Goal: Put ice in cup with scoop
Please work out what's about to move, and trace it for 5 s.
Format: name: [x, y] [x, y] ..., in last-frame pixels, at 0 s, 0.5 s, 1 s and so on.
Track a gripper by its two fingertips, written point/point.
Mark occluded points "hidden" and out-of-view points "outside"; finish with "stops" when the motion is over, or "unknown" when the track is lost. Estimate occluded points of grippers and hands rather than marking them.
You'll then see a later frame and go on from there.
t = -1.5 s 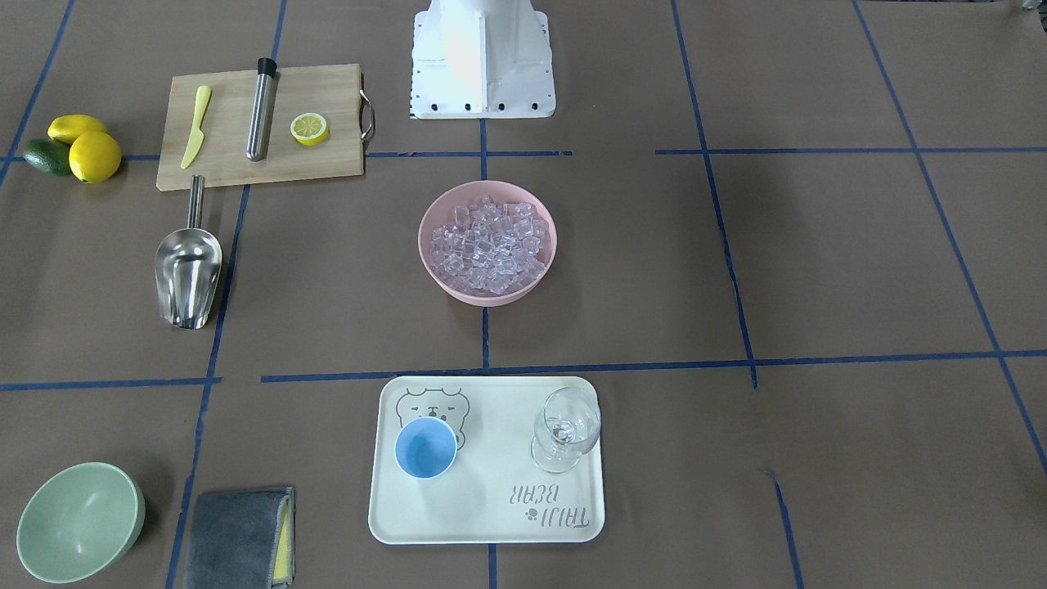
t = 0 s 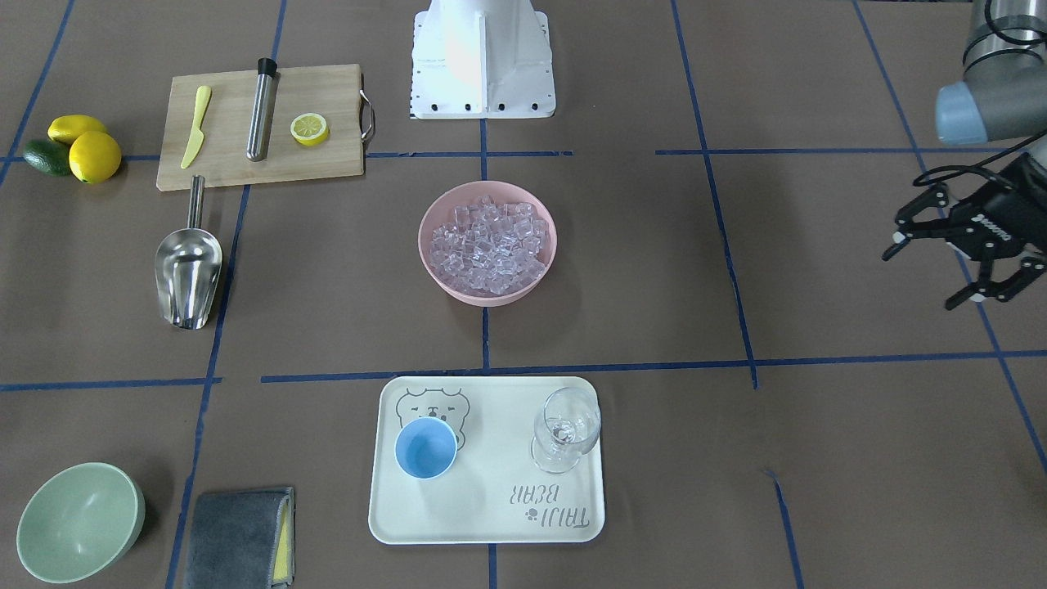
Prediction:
metal scoop: [190, 263] [190, 263] [190, 263] [190, 263] [190, 263] [190, 263] [191, 263] [192, 263] [194, 262] [236, 250] [293, 234]
robot's left gripper: [953, 307]/[893, 264] [790, 297]/[751, 244] [651, 290]/[626, 238] [572, 278]/[555, 229] [556, 278]/[541, 230] stops
robot's right gripper: outside outside outside [78, 243]/[9, 266] [140, 218]/[75, 229] [201, 210]/[140, 212] [232, 205]/[176, 207] [227, 204]/[183, 206] [211, 206]/[198, 206] [224, 192]/[211, 193] [258, 182]/[245, 187]

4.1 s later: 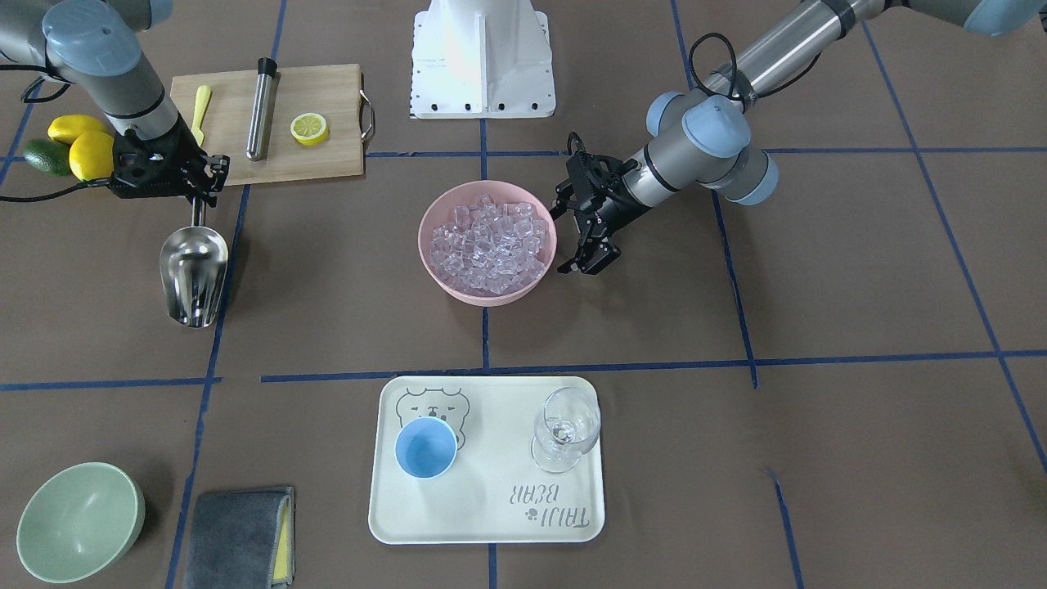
metal scoop: [195, 262] [251, 246] [307, 229] [353, 205] [390, 190] [416, 185] [439, 183] [450, 190] [460, 198] [465, 204] [467, 210]
robot's right gripper: [213, 204]/[200, 205] [231, 187]/[217, 189] [273, 180]/[261, 186] [311, 164]/[300, 172] [329, 133]/[318, 141] [353, 123]/[344, 132] [370, 123]/[362, 132] [378, 126]/[370, 134] [399, 143]/[391, 151] [406, 159]/[399, 167] [410, 178]/[404, 186]

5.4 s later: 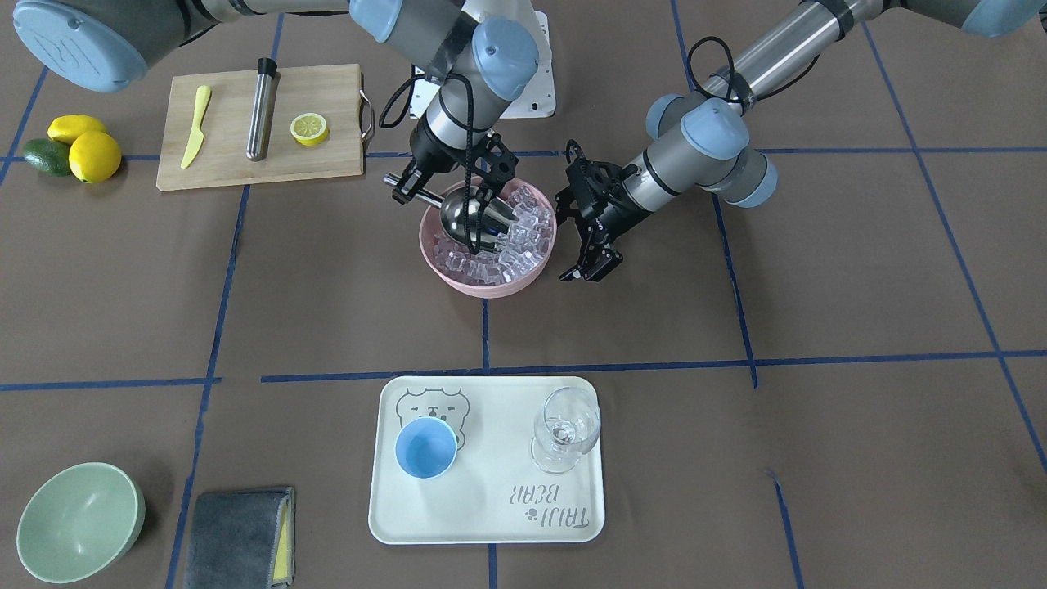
metal scoop: [469, 214] [465, 213] [460, 212] [455, 211] [423, 269] [390, 329] [368, 376] [359, 404] [350, 385] [341, 370] [338, 372]
clear ice cubes: [489, 229] [481, 226] [472, 224] [463, 221] [435, 282] [406, 345] [389, 395] [386, 426] [406, 429] [423, 433] [428, 441]
robot's right gripper: [404, 191]/[398, 200] [396, 195]/[390, 204] [394, 198]/[388, 207] [387, 194]/[380, 203] [336, 206]/[326, 214] [306, 255]/[294, 265] [288, 311]/[274, 323] [275, 325]/[262, 337] [260, 301]/[248, 314] [248, 291]/[235, 305] [245, 291]/[232, 304]

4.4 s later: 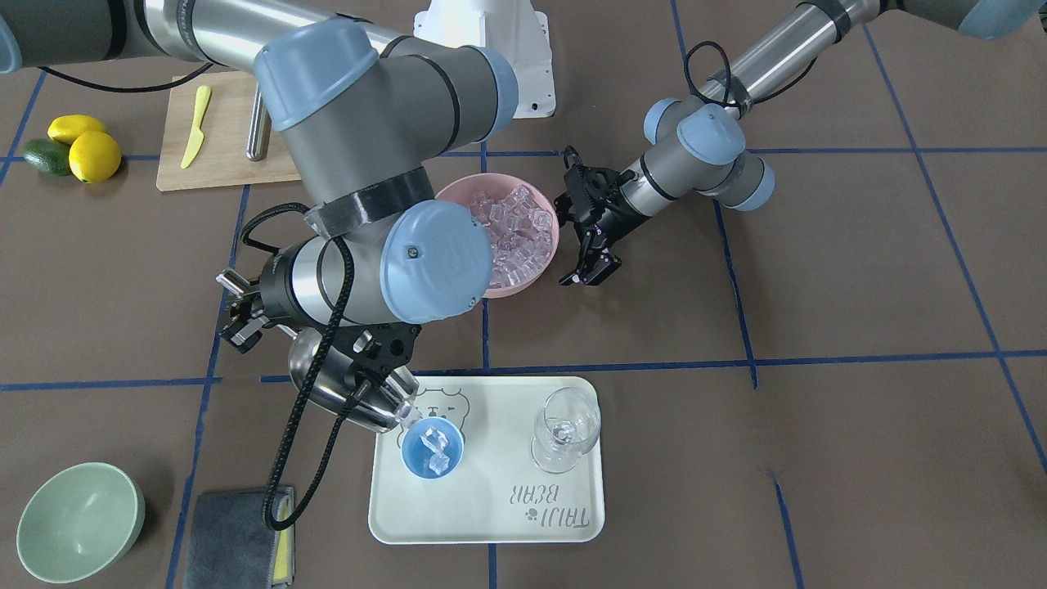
metal scoop: [342, 370] [339, 371] [331, 372] [262, 364] [194, 355] [163, 308] [138, 256] [156, 255] [178, 258] [190, 261] [191, 263]
robot's right gripper: [249, 291]/[236, 305] [246, 291]/[233, 304] [243, 291]/[230, 305] [230, 289]/[214, 302] [183, 261]/[163, 269] [137, 181]/[118, 183] [154, 177]/[138, 177] [196, 195]/[182, 194] [211, 202]/[198, 201] [224, 204]/[193, 202] [231, 215]/[171, 212]

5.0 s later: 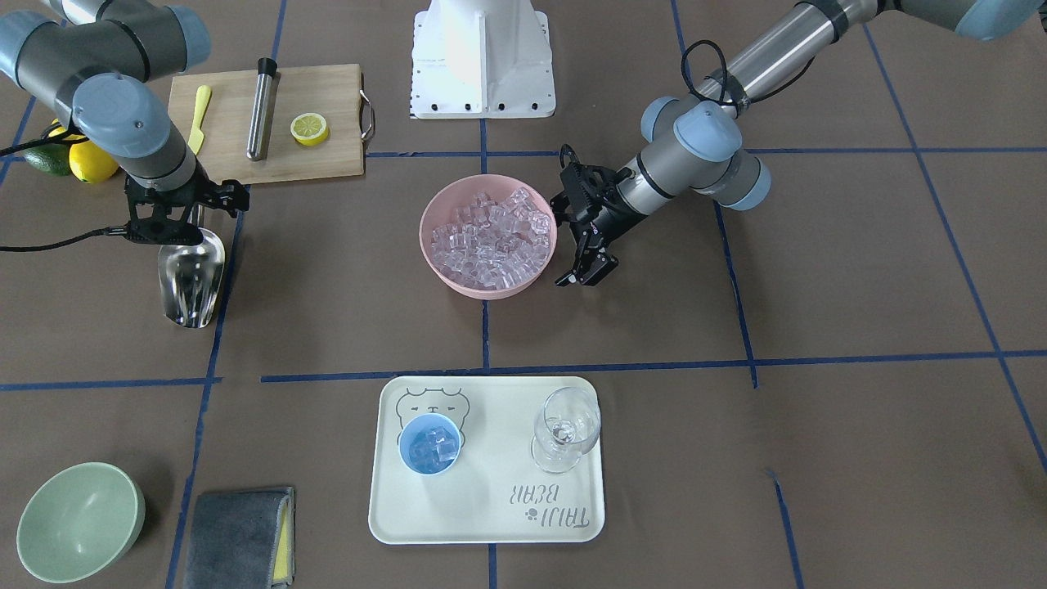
robot's left gripper: [555, 292]/[537, 245] [556, 293]/[538, 246] [558, 293]/[539, 246] [568, 301]/[547, 254] [634, 338]/[603, 292] [785, 382]/[732, 339] outside/[962, 351] outside outside stops
robot's right gripper: [232, 213]/[172, 210] [171, 246]/[99, 246] outside outside outside outside outside outside outside stops

